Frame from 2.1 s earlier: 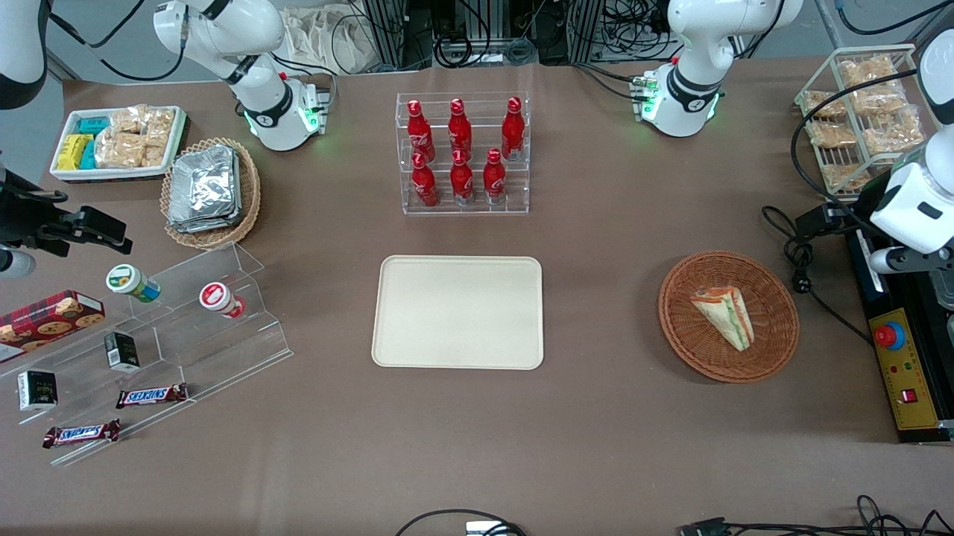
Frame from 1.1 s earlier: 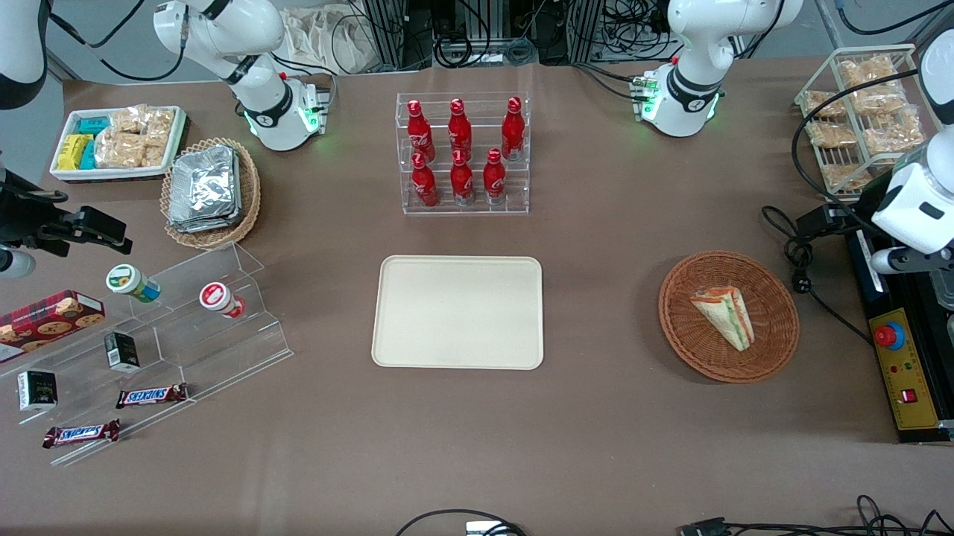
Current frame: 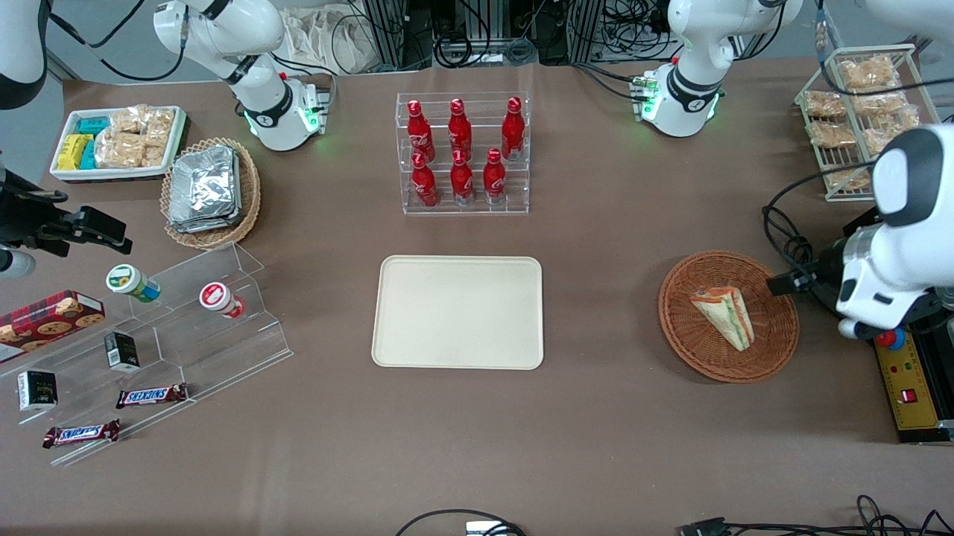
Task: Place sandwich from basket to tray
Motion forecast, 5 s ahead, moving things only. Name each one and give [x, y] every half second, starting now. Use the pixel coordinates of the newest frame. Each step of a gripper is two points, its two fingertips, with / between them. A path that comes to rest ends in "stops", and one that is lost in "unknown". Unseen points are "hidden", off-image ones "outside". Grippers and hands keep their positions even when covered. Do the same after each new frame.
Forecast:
wrapped triangular sandwich: [724, 316] [724, 316] [724, 316] [724, 316] [724, 316] [724, 316] [724, 317] [711, 319] [657, 313] [598, 304] [559, 298]
gripper: [770, 284]/[815, 265] [743, 313]/[782, 293] [717, 329]/[752, 309] [708, 328]/[742, 308] [716, 320]/[749, 300] [712, 319]/[744, 299] [713, 314]/[727, 304] [713, 317]/[726, 308] [644, 311]/[658, 302] [586, 302]/[603, 299] [552, 295]/[567, 297]

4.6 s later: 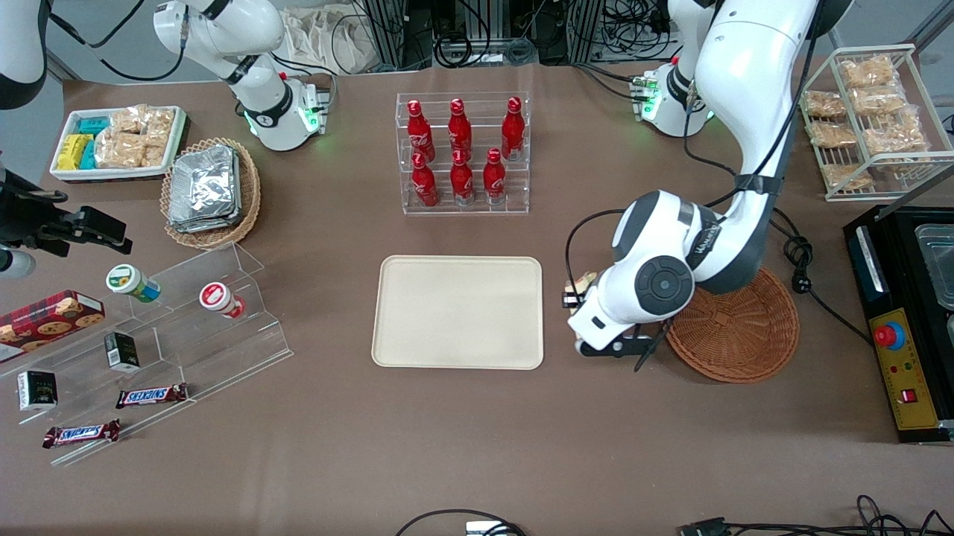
wrapped triangular sandwich: [586, 304] [549, 295] [535, 301] [523, 308] [515, 313] stops
gripper: [579, 303]/[596, 302] [540, 289]/[555, 292] [524, 299]/[538, 302] [515, 299]/[528, 302] [509, 297]/[533, 302] [507, 303]/[539, 309] [556, 327]/[592, 329] [675, 303]/[721, 308] [785, 266]/[841, 265] [822, 247]/[889, 243] [801, 238]/[864, 235]

